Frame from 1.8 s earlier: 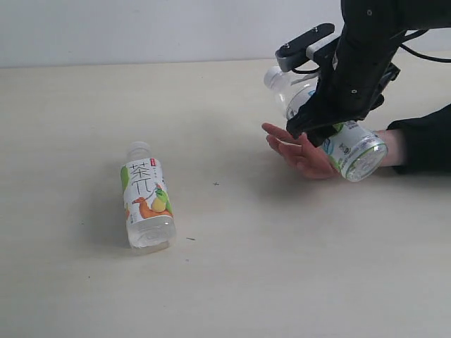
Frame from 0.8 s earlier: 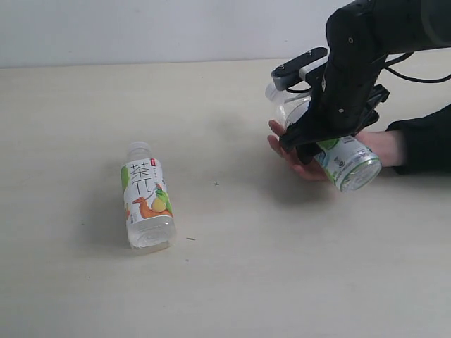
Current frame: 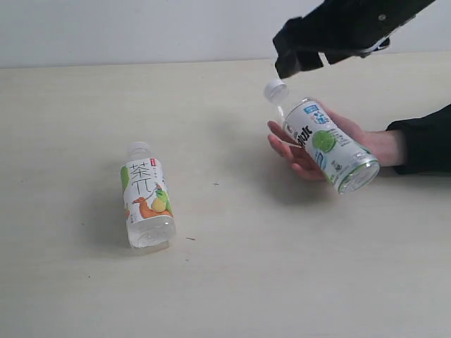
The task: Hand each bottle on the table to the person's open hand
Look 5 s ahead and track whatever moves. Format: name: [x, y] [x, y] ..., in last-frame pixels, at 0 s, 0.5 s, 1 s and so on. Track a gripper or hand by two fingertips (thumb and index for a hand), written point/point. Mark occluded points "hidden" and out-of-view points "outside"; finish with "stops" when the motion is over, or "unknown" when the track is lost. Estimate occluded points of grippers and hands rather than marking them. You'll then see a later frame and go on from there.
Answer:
clear bottle with lime label: [324, 138] [354, 97] hidden hidden hidden hidden hidden hidden hidden hidden hidden
person's hand: [314, 101]/[270, 124] [352, 42]/[307, 74] outside outside outside [318, 66]/[275, 83] [303, 87]/[260, 109] [300, 92]/[259, 116] stops
robot's right gripper: [278, 72]/[324, 59] [376, 105]/[377, 105] outside outside outside outside outside [448, 83]/[448, 83] outside outside outside

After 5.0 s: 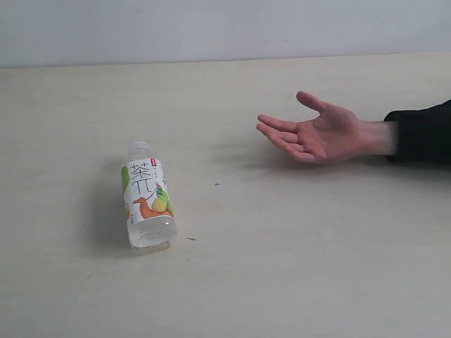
robot's left gripper: outside outside outside outside outside [58, 92]/[86, 93] [126, 126]/[180, 123] [121, 173]/[180, 168] [129, 195]/[184, 192] [129, 203]/[182, 203] [135, 199]/[176, 203]

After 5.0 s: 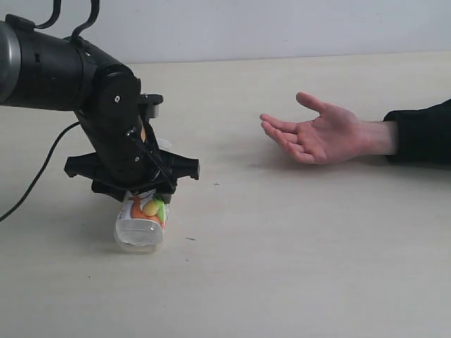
tea bottle with orange fruit label: [147, 198] [222, 147] [270, 139] [310, 141] [323, 146] [322, 148] [321, 148] [321, 147] [320, 145] [320, 143] [323, 125]
person's hand: [299, 96]/[261, 117] [299, 95]/[263, 116] [302, 99]/[263, 126] [307, 105]/[263, 138] [310, 109]/[267, 147] [312, 110]/[271, 149] [313, 111]/[272, 149] [313, 111]/[272, 149] [314, 111]/[273, 149] [313, 110]/[268, 145] [317, 92]/[266, 123]
robot's left gripper: [135, 199]/[176, 203] [196, 156]/[240, 156] [299, 128]/[349, 123] [323, 143]/[371, 137] [315, 163]/[360, 157] [314, 163]/[358, 156] [312, 162]/[360, 156] [311, 161]/[359, 155] [304, 162]/[365, 157] [302, 150]/[368, 145] [327, 89]/[337, 89]

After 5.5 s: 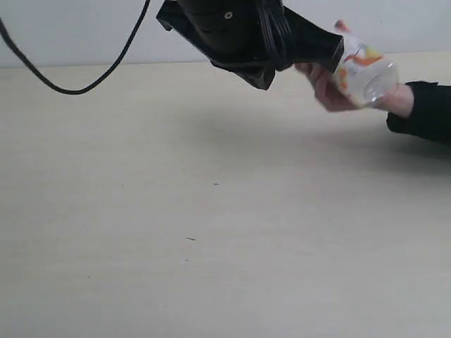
robot's left gripper: [274, 87]/[276, 88] [212, 72]/[214, 73] outside outside outside outside outside outside stops

